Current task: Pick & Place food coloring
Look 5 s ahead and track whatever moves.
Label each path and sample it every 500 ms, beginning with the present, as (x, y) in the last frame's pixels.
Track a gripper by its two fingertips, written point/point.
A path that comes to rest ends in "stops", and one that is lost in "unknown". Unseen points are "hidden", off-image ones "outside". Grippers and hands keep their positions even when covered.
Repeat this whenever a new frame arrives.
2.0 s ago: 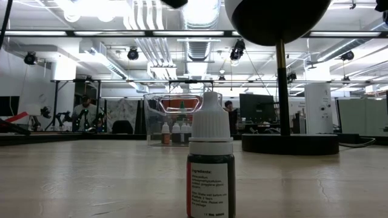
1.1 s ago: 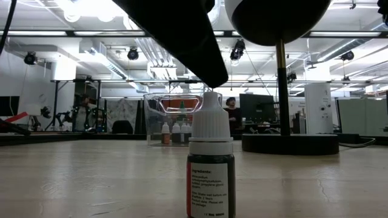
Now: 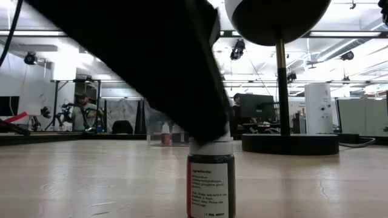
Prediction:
red-labeled food coloring bottle: (211, 158) (211, 158) (210, 159) (209, 159) (208, 145) (203, 70) (194, 26) (178, 28) (173, 58) (174, 93) (172, 113)
robot's left gripper: (225, 112)/(215, 108) (221, 117)/(202, 113) (231, 114)/(223, 107) (229, 114)/(226, 108) (227, 111)/(227, 109) (200, 80)/(200, 76) (209, 1)/outside (178, 9)/(179, 7) (176, 61)/(177, 60) (178, 91)/(179, 91) (175, 110)/(176, 110)

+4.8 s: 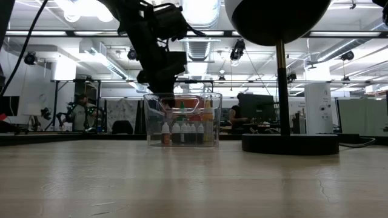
red-labeled food coloring bottle: (171, 109) (173, 119) (176, 130) (175, 132) (173, 132) stops
robot's left gripper: (171, 106)/(172, 106) (177, 119)/(178, 120) (176, 122)/(177, 123) (173, 127)/(175, 127) (176, 123)/(178, 124) (173, 123)/(176, 123) (172, 123)/(179, 124) (173, 101)/(182, 101) (180, 47)/(190, 39) (168, 7)/outside outside

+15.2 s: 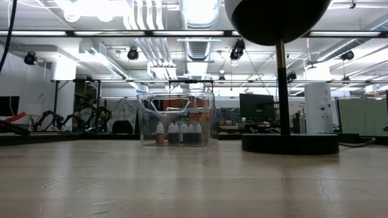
dark food coloring bottle: hidden hidden hidden hidden hidden (154, 65) (176, 85) (190, 110) (195, 121) (193, 133) (192, 133)
robot's left gripper: outside outside outside outside (127, 32)/(127, 30) (145, 51)/(145, 50) (176, 81)/(177, 81) (193, 107)/(193, 107) (198, 119)/(198, 119) (195, 125)/(196, 125) (192, 128)/(193, 128)

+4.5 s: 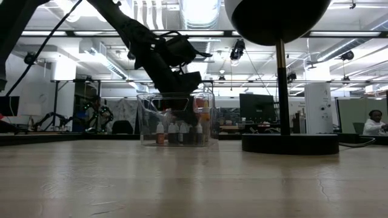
robot's left gripper: (195, 125)/(196, 125) (192, 128)/(193, 128) (190, 128)/(192, 128) (187, 103)/(190, 100) (165, 28)/(163, 17) outside outside outside outside outside outside

